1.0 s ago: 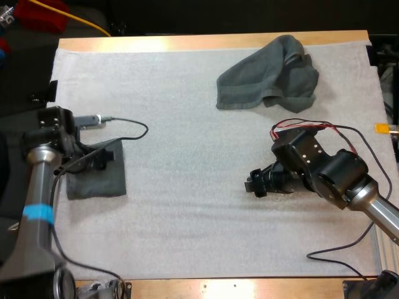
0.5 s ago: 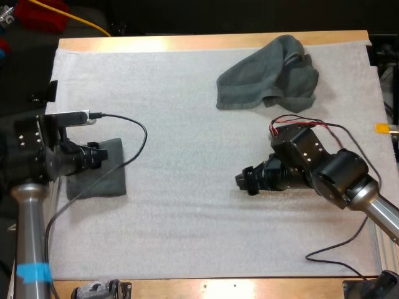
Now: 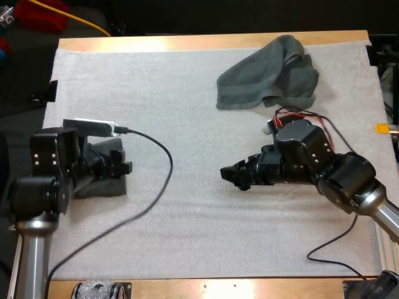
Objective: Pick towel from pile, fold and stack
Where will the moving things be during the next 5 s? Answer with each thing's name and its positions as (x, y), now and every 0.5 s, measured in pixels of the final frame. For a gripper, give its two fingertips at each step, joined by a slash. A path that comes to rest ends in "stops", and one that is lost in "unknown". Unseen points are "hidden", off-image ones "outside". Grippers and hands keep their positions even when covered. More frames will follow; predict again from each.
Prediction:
robot's left gripper: (91, 149)/(123, 145) (89, 151)/(123, 151) (85, 160)/(120, 159) (73, 163)/(111, 164) (54, 200)/(95, 204) (40, 265)/(84, 273) (39, 286)/(84, 293) (59, 267)/(100, 277) (86, 220)/(121, 228) (96, 216)/(129, 224) (96, 216)/(128, 224)
robot's right gripper: (223, 172)/(246, 151) (269, 141)/(298, 128) (352, 129)/(392, 123) (377, 136)/outside (395, 165)/outside outside outside outside (376, 214)/outside (364, 218)/outside (364, 218)/outside

